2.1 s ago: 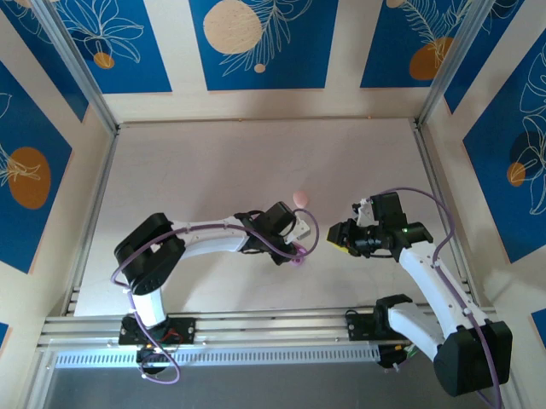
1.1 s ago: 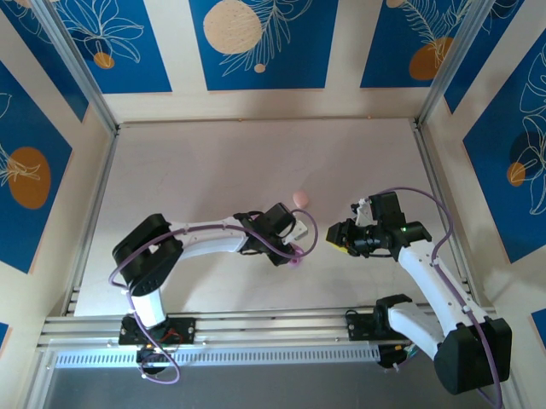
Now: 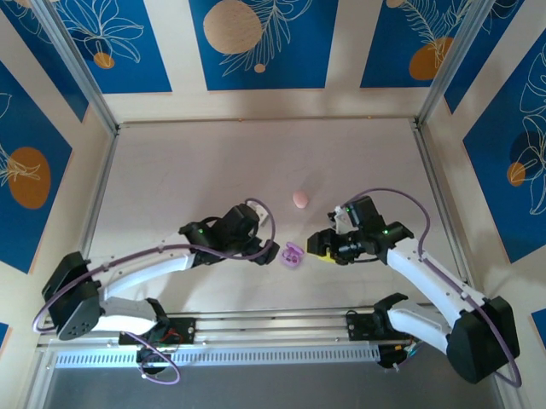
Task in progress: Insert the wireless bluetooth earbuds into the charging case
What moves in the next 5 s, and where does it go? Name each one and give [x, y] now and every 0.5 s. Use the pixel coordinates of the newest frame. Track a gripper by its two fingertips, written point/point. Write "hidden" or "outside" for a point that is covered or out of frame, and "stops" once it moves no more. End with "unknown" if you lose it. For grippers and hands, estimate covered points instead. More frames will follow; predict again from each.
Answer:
robot's left gripper: [246, 231]/[272, 247] [214, 227]/[243, 230] [216, 221]/[236, 218] [238, 221]/[238, 221] [245, 214]/[245, 214] [248, 213]/[248, 213] [256, 213]/[256, 213] [266, 214]/[266, 214] [266, 205]/[266, 204] [218, 211]/[233, 203] [198, 227]/[219, 212]
robot's right gripper: [306, 250]/[319, 255] [286, 229]/[303, 233] [273, 207]/[290, 210] [274, 206]/[288, 208] [279, 209]/[293, 211] [284, 209]/[297, 212] [284, 211]/[297, 214] [284, 212]/[297, 215] [284, 212]/[298, 215] [260, 219]/[275, 210] [248, 230]/[257, 215]

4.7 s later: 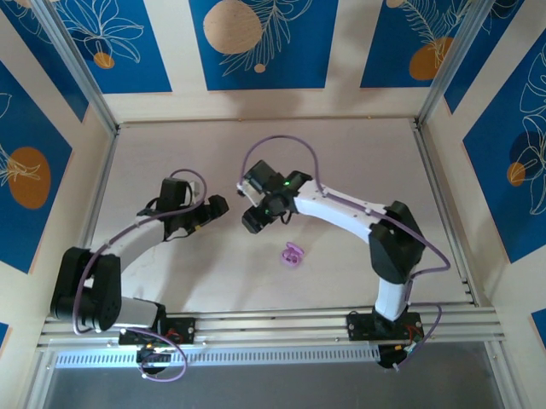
robot's left gripper: [206, 220]/[226, 208] [194, 229]/[214, 213] [189, 232]/[209, 216] [185, 234]/[206, 218] [185, 234]/[206, 218] [185, 233]/[206, 217] [185, 233]/[206, 217] [185, 233]/[206, 218] [185, 232]/[206, 217] [207, 235]/[221, 228] [259, 245]/[259, 245]
robot's right gripper: [252, 224]/[266, 211] [249, 227]/[256, 212] [250, 223]/[256, 209] [250, 228]/[256, 214] [252, 227]/[257, 216] [253, 226]/[257, 216] [253, 225]/[257, 217] [254, 222]/[256, 217] [255, 221]/[258, 216] [283, 211]/[288, 207] [311, 226]/[317, 225]

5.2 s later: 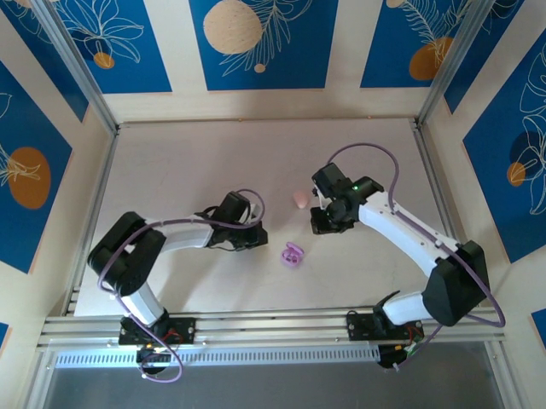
robot's left gripper: [268, 242]/[268, 242] [278, 244]/[278, 244] [281, 251]/[281, 251] [281, 257]/[281, 257] [285, 259]/[285, 259] [272, 249]/[276, 248] [238, 240]/[262, 234] [232, 239]/[256, 232] stops
robot's right gripper: [318, 229]/[324, 228] [324, 234]/[330, 234] [324, 234]/[329, 234] [323, 234]/[328, 234] [322, 235]/[327, 235] [316, 246]/[321, 246] [304, 259]/[309, 258] [299, 259]/[304, 258] [296, 255]/[301, 253] stops

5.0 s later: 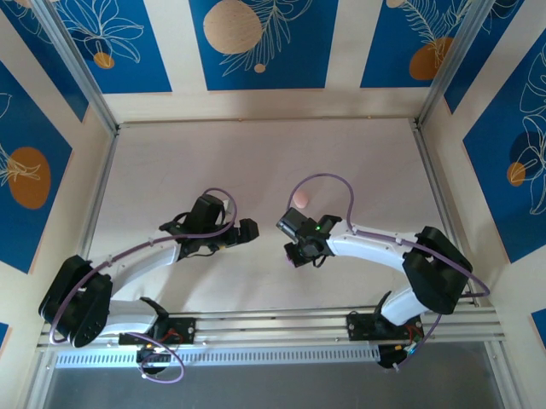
robot's left gripper: [232, 239]/[256, 232] [231, 239]/[255, 232] [231, 240]/[255, 233] [230, 241]/[254, 233] [230, 240]/[254, 233] [229, 241]/[254, 233] [228, 240]/[253, 233] [241, 252]/[265, 250] [261, 261]/[264, 261] [270, 264]/[270, 264] [271, 263]/[271, 263]
robot's right gripper: [296, 256]/[301, 254] [296, 256]/[301, 254] [296, 256]/[302, 253] [297, 256]/[302, 253] [295, 256]/[302, 253] [297, 255]/[304, 252] [300, 250]/[308, 247] [315, 248]/[324, 248] [316, 252]/[322, 253] [320, 254]/[322, 255] [313, 250]/[315, 251]

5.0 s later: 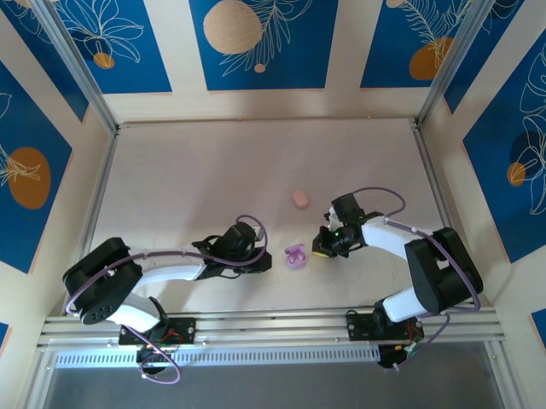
robot's left gripper: [271, 263]/[271, 263] [271, 264]/[271, 264] [271, 264]/[271, 264] [272, 263]/[272, 263] [272, 263]/[272, 263] [276, 272]/[276, 272] [279, 271]/[279, 271] [279, 271]/[279, 271] [271, 268]/[275, 267] [258, 261]/[266, 261] [252, 247]/[273, 250]
robot's right gripper: [313, 250]/[315, 251] [307, 251]/[308, 252] [304, 255]/[306, 256] [304, 265]/[306, 265] [312, 243]/[315, 244] [295, 236]/[299, 237] [289, 245]/[292, 246] [289, 252]/[292, 252] [289, 256]/[293, 257] [289, 264]/[293, 264] [289, 249]/[302, 248]

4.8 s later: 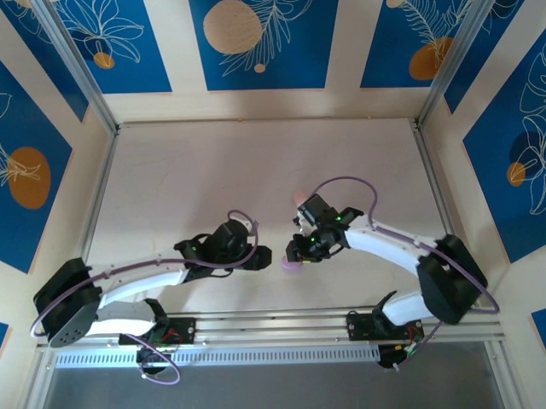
robot's left gripper: [256, 255]/[269, 256] [239, 237]/[261, 246] [224, 239]/[250, 247] [225, 198]/[255, 206] [160, 192]/[192, 188] [154, 217]/[185, 215] [152, 222]/[184, 222] [157, 208]/[187, 208] [159, 197]/[189, 198] [161, 197]/[191, 198] [158, 194]/[188, 194]
robot's right gripper: [290, 259]/[298, 259] [301, 253]/[324, 247] [301, 253]/[325, 248] [304, 220]/[328, 219] [365, 187]/[387, 197] [361, 207]/[386, 213] [362, 206]/[390, 212] [361, 201]/[389, 209] [348, 194]/[377, 195] [342, 193]/[370, 190] [347, 187]/[374, 186]

